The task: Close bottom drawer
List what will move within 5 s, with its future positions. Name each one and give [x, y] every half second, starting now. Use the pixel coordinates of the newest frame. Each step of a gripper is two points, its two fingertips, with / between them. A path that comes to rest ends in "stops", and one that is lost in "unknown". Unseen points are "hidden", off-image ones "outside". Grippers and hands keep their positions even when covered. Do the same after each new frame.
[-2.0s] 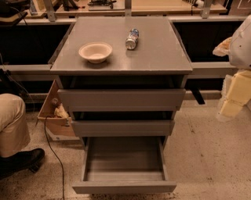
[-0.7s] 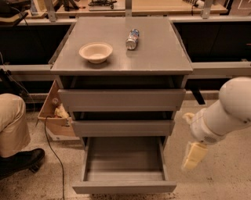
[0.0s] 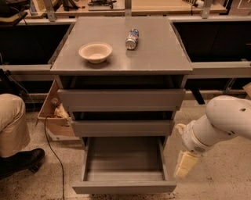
robot gripper with yellow fingers: [178, 177]/[176, 127] [173, 183]/[173, 134] [167, 189]/[168, 144] [162, 192]/[163, 150] [156, 193]/[158, 154] [150, 194]/[153, 158] [146, 195]/[149, 161] [143, 194]/[148, 162] [140, 193]/[147, 162] [139, 190]/[144, 164] [138, 184]/[140, 169]

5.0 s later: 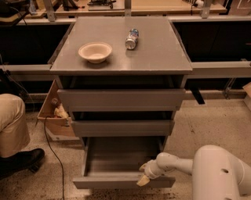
grey bottom drawer: [124, 163] [124, 160] [124, 157] [124, 156] [124, 156] [124, 155] [124, 155] [124, 155] [124, 156] [124, 158] [124, 160]
robot gripper with yellow fingers: [138, 184]/[140, 169] [137, 179]/[140, 159] [135, 175]/[141, 148] [134, 171]/[139, 142] [135, 170]/[139, 142] [136, 171]/[140, 142] [138, 172]/[141, 143] [139, 174]/[142, 147] [140, 174]/[142, 156] [140, 172]/[141, 165] [140, 172]/[141, 170]

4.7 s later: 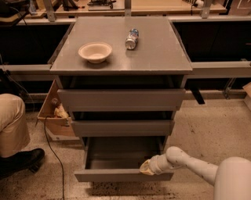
grey bottom drawer: [124, 159] [124, 161] [124, 161] [124, 161] [124, 161] [124, 160] [124, 155] [124, 155] [124, 155] [124, 154] [124, 152]
robot gripper with yellow fingers: [140, 171]/[140, 169] [141, 172]/[141, 170] [143, 177]/[143, 175] [143, 181]/[143, 179] [142, 183]/[143, 181] [141, 182]/[141, 180] [138, 178]/[139, 176] [138, 177]/[138, 175] [136, 173]/[136, 171] [133, 170]/[133, 168] [130, 167]/[130, 165]

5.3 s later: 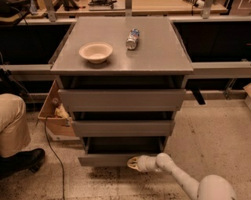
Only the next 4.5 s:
grey bottom drawer: [124, 151] [124, 149] [124, 148] [124, 147] [124, 146] stops
robot gripper with yellow fingers: [127, 164]/[128, 162] [126, 162]/[127, 160] [124, 157]/[124, 155] [122, 155]/[122, 154] [119, 153]/[120, 151] [117, 151]/[118, 149] [117, 150]/[118, 148] [121, 154]/[121, 152] [125, 162]/[125, 160] [143, 162]/[143, 160]

